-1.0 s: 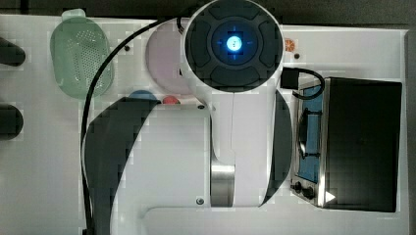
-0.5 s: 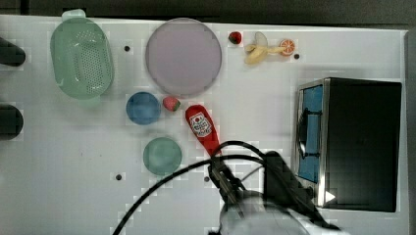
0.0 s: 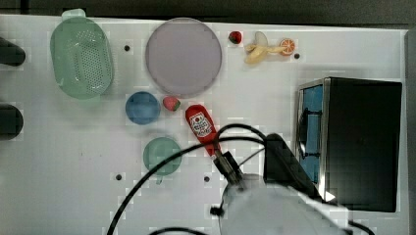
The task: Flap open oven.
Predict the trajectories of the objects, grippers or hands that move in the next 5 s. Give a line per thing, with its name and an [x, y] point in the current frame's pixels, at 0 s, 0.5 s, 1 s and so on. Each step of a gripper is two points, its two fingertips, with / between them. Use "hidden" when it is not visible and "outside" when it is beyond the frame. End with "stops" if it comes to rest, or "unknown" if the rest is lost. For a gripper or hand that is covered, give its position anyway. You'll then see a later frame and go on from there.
blue oven door with black handle: [309, 134] [309, 134] [309, 134] [309, 134] [309, 134] [309, 134] [308, 134] [291, 132] [277, 130] stops
gripper: [245, 191]/[234, 175] [268, 174]/[259, 162] [309, 146]/[298, 142] [327, 147]/[317, 146] [323, 142]/[311, 141] [323, 142]/[312, 142] [312, 137]/[302, 137] [289, 130]/[280, 131] [256, 136]/[248, 137] [253, 137]/[245, 139] [239, 124]/[231, 121]

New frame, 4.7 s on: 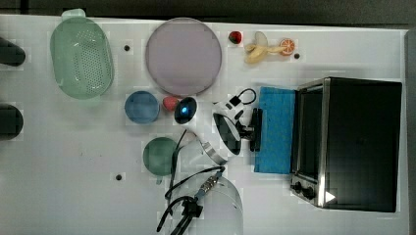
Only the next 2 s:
gripper: [250, 135]/[242, 135] [229, 110]/[220, 105] [242, 114]/[228, 103] [243, 123]/[233, 110] [233, 120]/[224, 107]

